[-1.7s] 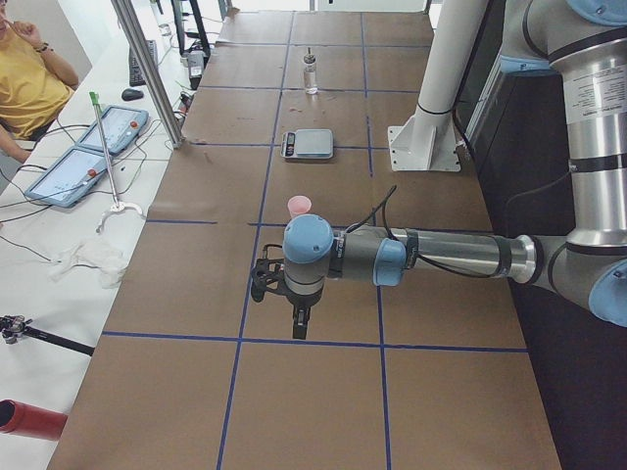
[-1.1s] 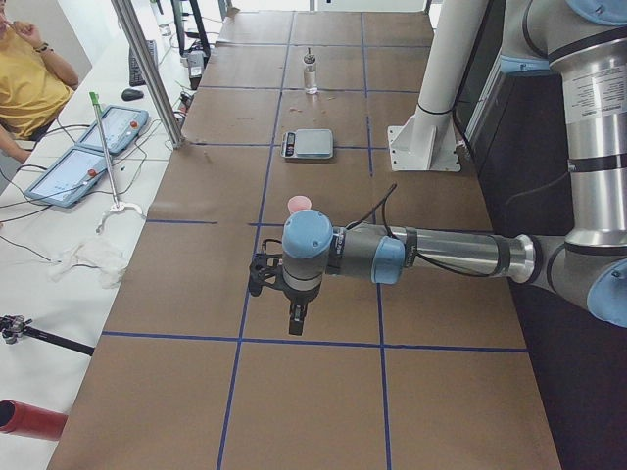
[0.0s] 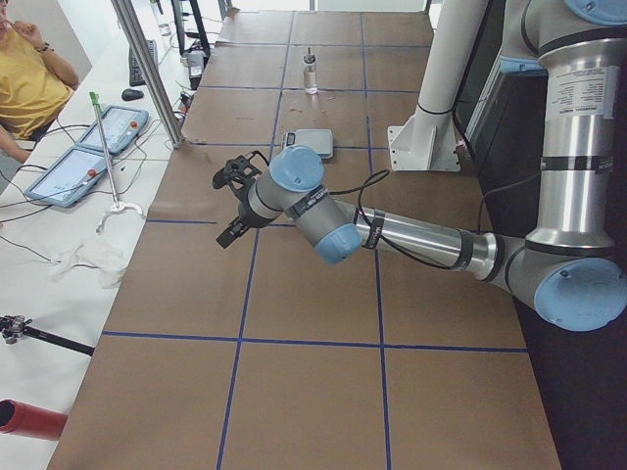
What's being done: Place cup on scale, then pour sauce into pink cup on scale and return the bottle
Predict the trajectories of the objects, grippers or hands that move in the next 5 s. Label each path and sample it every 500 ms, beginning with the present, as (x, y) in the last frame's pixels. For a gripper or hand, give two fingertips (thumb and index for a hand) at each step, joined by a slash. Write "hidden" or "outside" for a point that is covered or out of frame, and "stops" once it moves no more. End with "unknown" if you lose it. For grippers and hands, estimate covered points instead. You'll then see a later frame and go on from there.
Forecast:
pink cup: hidden hidden (300, 211) (300, 211) (300, 211) (299, 211) (299, 189) (300, 164) (301, 139) (303, 133) (307, 134)
robot's left gripper: (226, 243)/(251, 220) (228, 203)/(250, 181) (258, 198)/(269, 175) (279, 213)/(281, 194) (291, 219)/(292, 202) (297, 222)/(297, 211) (298, 207)/(298, 206) (297, 169)/(297, 168) (303, 140)/(303, 139) (303, 133)/(303, 133) (308, 134)/(308, 134)

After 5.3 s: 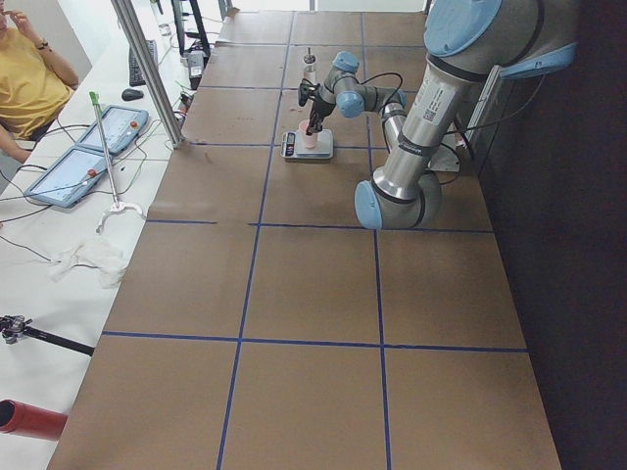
human hand on the right: (11, 21)/(4, 12) (17, 23)/(11, 13) (23, 25)/(19, 15) (24, 25)/(19, 16) (22, 25)/(18, 17) (21, 27)/(16, 20) (19, 27)/(14, 21) (15, 27)/(12, 20) (11, 24)/(8, 15) (8, 21)/(2, 10) (8, 21)/(2, 10)
robot's left gripper: (309, 135)/(309, 133) (310, 137)/(310, 129) (307, 133)/(311, 116) (279, 155)/(291, 140) (228, 217)/(249, 200) (235, 321)/(252, 288) (259, 336)/(274, 301) stops
robot's right gripper: (308, 1)/outside (308, 1)/outside (309, 2)/outside (309, 4)/outside (310, 18)/(308, 13) (320, 35)/(318, 31) (329, 57)/(328, 51) (331, 79)/(329, 70) (325, 84)/(323, 73) (320, 80)/(319, 69) (314, 80)/(313, 68)

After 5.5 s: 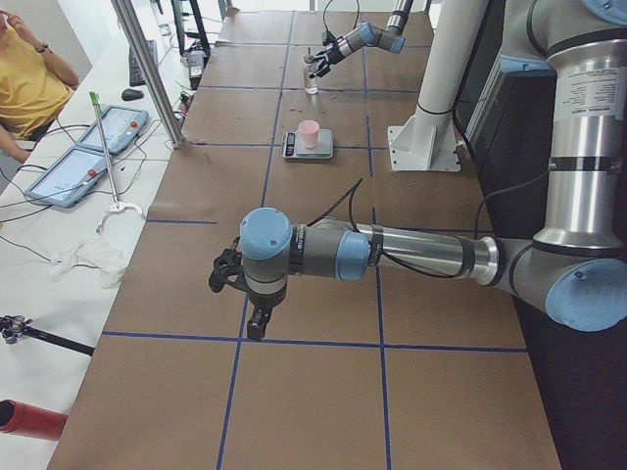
clear glass sauce bottle: (310, 73) (310, 73) (308, 71) (304, 65) (298, 58) (294, 53) (292, 58) (290, 63) (290, 76) (291, 81) (293, 83)
human hand on the right: (8, 21)/(2, 11) (8, 21)/(2, 12) (8, 21)/(2, 12) (8, 23)/(3, 14) (9, 24)/(3, 17) (11, 28)/(5, 22) (15, 42)/(14, 43) (20, 56)/(23, 64) stops
robot's left gripper: (261, 333)/(275, 298) (261, 333)/(275, 298) (261, 333)/(275, 298) (261, 333)/(275, 298) (263, 335)/(276, 300) (275, 344)/(287, 308) (281, 347)/(292, 312) stops
robot's right gripper: (311, 79)/(311, 68) (310, 78)/(310, 67) (307, 76)/(306, 68) (305, 68)/(303, 59) (298, 58)/(295, 49) (292, 62)/(289, 50) (285, 65)/(281, 51) (289, 75)/(285, 59) (291, 87)/(287, 71) (289, 93)/(286, 79) (294, 94)/(291, 82)

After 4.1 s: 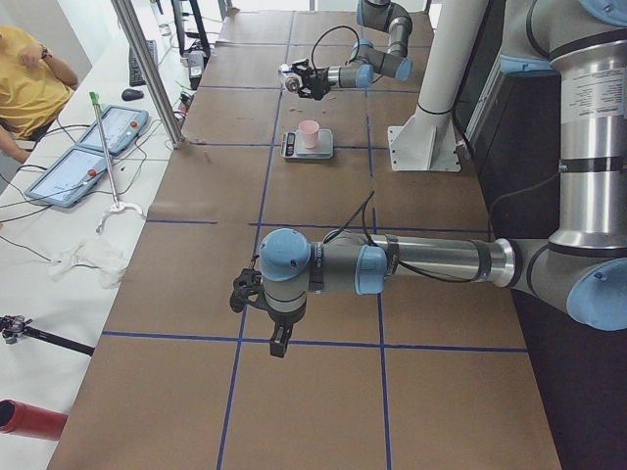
clear glass sauce bottle: (290, 79) (292, 81) (294, 83) (295, 84) (295, 84) (295, 84) (295, 84) (294, 83) (295, 86) (298, 88) (303, 84)
robot's right gripper: (289, 90)/(286, 75) (291, 94)/(287, 81) (294, 94)/(292, 82) (294, 93)/(292, 82) (294, 93)/(292, 82) (294, 94)/(292, 82) (294, 94)/(292, 82) (294, 93)/(292, 81) (295, 98)/(292, 82) (297, 97)/(294, 81) (303, 84)/(300, 72)

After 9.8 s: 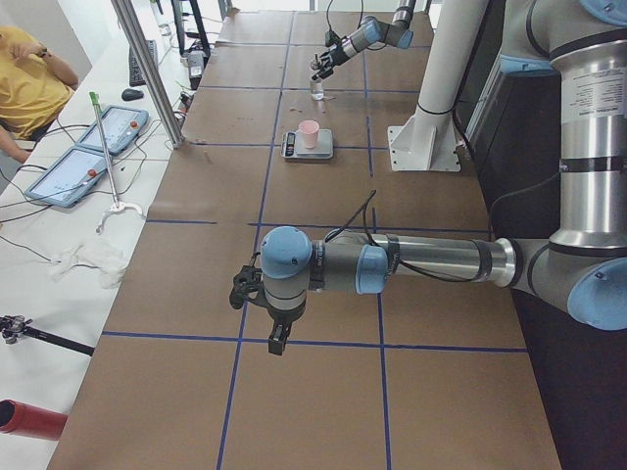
human hand on the left: (33, 153)/(35, 162) (33, 153)/(35, 162) (33, 153)/(35, 162) (33, 153)/(35, 162) (33, 153)/(35, 162) (33, 153)/(35, 162) (33, 153)/(35, 162) (33, 153)/(35, 161) (34, 152)/(36, 161) (34, 151)/(36, 160) (14, 92)/(19, 91)
robot's right gripper: (314, 81)/(314, 70) (315, 81)/(315, 68) (317, 82)/(318, 70) (324, 86)/(324, 75) (332, 81)/(330, 69) (328, 69)/(325, 57) (322, 51)/(318, 38) (318, 24)/(314, 14) (311, 5)/outside (324, 8)/outside (324, 10)/(324, 2)

